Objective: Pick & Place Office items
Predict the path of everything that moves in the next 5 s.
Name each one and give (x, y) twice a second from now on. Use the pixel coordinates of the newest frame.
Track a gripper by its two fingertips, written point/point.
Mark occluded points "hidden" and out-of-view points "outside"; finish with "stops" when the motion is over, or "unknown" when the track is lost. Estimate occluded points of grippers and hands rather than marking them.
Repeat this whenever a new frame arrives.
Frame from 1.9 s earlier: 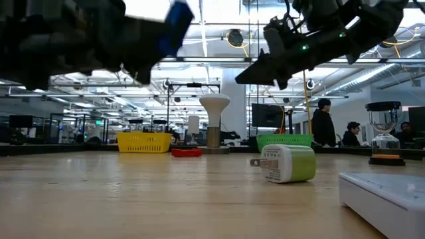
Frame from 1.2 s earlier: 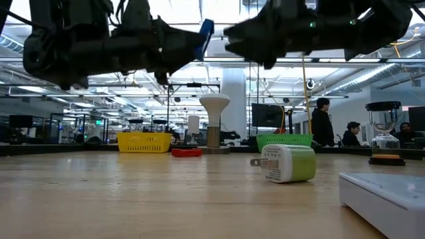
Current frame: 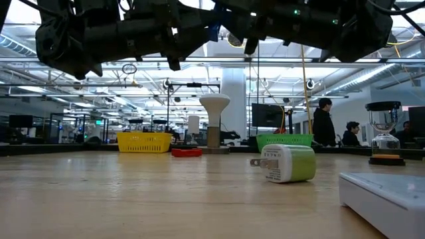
small blue bar-shaped item: (216, 21) (230, 20) (280, 52) hidden hidden hidden hidden hidden hidden hidden hidden
robot's left gripper: (218, 29)/(219, 17) (218, 39)/(220, 22) (205, 60)/(206, 51) stops
robot's right gripper: outside/(211, 10) outside/(218, 7) (259, 36)/(262, 43) (346, 76)/(349, 84) outside outside outside outside outside outside outside

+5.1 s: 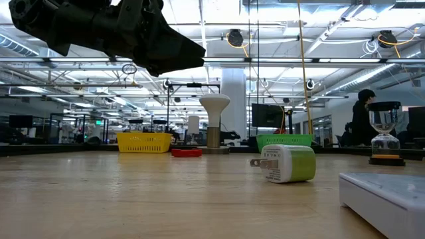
hourglass with orange sand: (385, 133) (385, 133) (385, 133) (385, 133) (385, 133) (385, 133) (380, 133) (367, 131) (241, 116) (186, 121) (183, 129)
robot's left gripper: (203, 61)/(204, 52) (203, 61)/(204, 52) (203, 61)/(204, 52) (203, 61)/(204, 52) (204, 60)/(205, 47) (205, 59)/(205, 44) (205, 62)/(206, 48) (175, 65)/(175, 64) (139, 81)/(139, 81) stops
robot's right gripper: outside outside outside outside outside (420, 129)/(424, 127) (373, 125)/(385, 121) (348, 122)/(355, 122) (218, 89)/(226, 95) (168, 112)/(176, 115) (170, 120)/(178, 122)

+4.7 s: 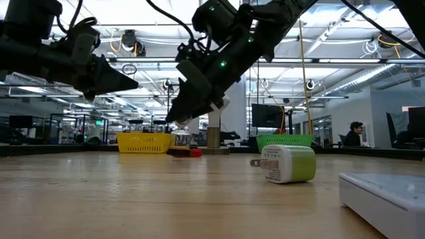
hourglass with orange sand: (182, 129) (183, 129) (184, 132) (184, 133) (184, 133) (184, 133) (184, 133) (184, 133) (167, 117) (150, 102) (144, 109)
robot's left gripper: (138, 84)/(138, 84) (140, 85)/(140, 85) (140, 87)/(140, 86) (143, 85)/(143, 85) (154, 77)/(154, 76) (174, 89)/(182, 80) (180, 108)/(194, 101) (180, 120)/(193, 119) (175, 102)/(183, 101) (149, 89)/(159, 89) (141, 100)/(152, 101)
robot's right gripper: (168, 119)/(176, 121) (168, 118)/(176, 120) (167, 120)/(176, 122) (177, 70)/(184, 77) (243, 77)/(243, 77) (258, 73)/(258, 73) stops

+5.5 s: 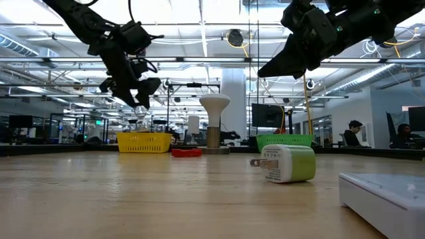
hourglass with orange sand: (141, 119) (141, 125) (142, 131) (142, 134) stops
robot's left gripper: (138, 106)/(149, 107) (138, 119)/(149, 121) (137, 119)/(150, 122) (136, 106)/(148, 108) (142, 102)/(144, 102) (155, 83)/(155, 83) (157, 116)/(157, 115) (176, 91)/(176, 91) (167, 22)/(166, 22) (157, 59)/(156, 58) (157, 94)/(156, 93)
robot's right gripper: (258, 72)/(258, 72) (258, 72)/(258, 72) (258, 72)/(258, 72) (258, 72)/(258, 72) (258, 72)/(258, 72) (257, 71)/(257, 71) (255, 67)/(255, 67) (255, 66)/(255, 66) (247, 41)/(247, 41) (288, 33)/(288, 33) (320, 63)/(319, 64)

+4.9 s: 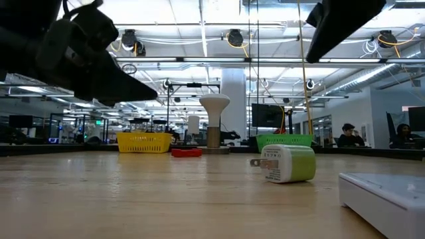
teal and white charger block: hidden hidden hidden hidden (280, 118) (237, 121) (214, 141) (206, 139) (207, 145) (211, 150) (214, 152)
robot's left gripper: (155, 92)/(155, 92) (155, 91)/(155, 90) (154, 90)/(153, 90) (154, 90)/(154, 90) (157, 90)/(157, 90) (157, 90)/(157, 89) (165, 112)/(165, 112) (181, 126)/(181, 126) (197, 145)/(197, 145) (200, 140)/(200, 140) (187, 125)/(188, 125)
robot's right gripper: (311, 59)/(311, 59) (415, 85)/(411, 89) outside outside (378, 140)/(376, 141) (226, 109)/(229, 112) (206, 136)/(209, 136) (198, 134)/(201, 134) (199, 144)/(202, 144) (200, 153)/(205, 151) (211, 126)/(217, 126)

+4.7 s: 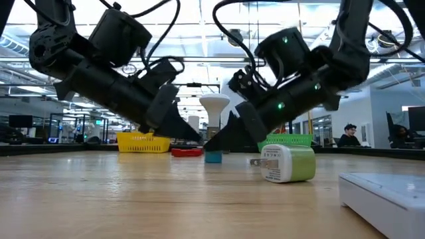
teal and white charger block: (213, 152) (215, 151) (215, 151) (215, 151) (214, 151) (207, 152) (206, 152) (205, 152) (239, 104) (268, 109) (284, 125)
robot's left gripper: (199, 139)/(199, 139) (172, 111)/(172, 111) (159, 105)/(159, 104) (145, 98)/(145, 98) (142, 102)/(142, 101) stops
robot's right gripper: (205, 148)/(210, 146) (214, 116)/(221, 119) (222, 115)/(222, 115) (225, 111)/(226, 111) (215, 123)/(218, 124) (212, 139)/(216, 138) (205, 126)/(203, 126) (203, 153)/(200, 150) (229, 105)/(230, 105) (274, 112)/(280, 112) (283, 128)/(289, 128)

